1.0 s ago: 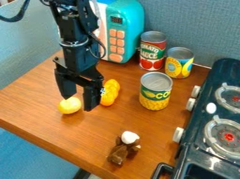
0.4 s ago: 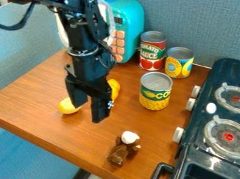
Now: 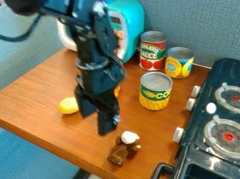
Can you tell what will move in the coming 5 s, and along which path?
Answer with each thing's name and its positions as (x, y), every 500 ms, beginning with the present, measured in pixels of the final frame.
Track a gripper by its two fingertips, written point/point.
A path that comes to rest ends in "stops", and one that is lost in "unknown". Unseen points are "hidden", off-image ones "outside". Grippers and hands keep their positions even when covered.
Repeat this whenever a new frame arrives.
brown and white plush toy: (124, 148) (124, 148) (123, 146) (120, 142) (117, 139) (97, 112) (52, 79) (31, 81) (24, 96) (28, 99) (28, 100)
black robot gripper: (88, 115)/(105, 133) (106, 135)/(124, 156) (113, 145)/(131, 164) (111, 144)/(124, 157) (109, 144)/(116, 150) (87, 120)/(93, 123) (44, 86)/(50, 89) (23, 87)/(28, 89) (15, 99)/(21, 101) (11, 102)/(28, 105) (4, 90)/(27, 95)

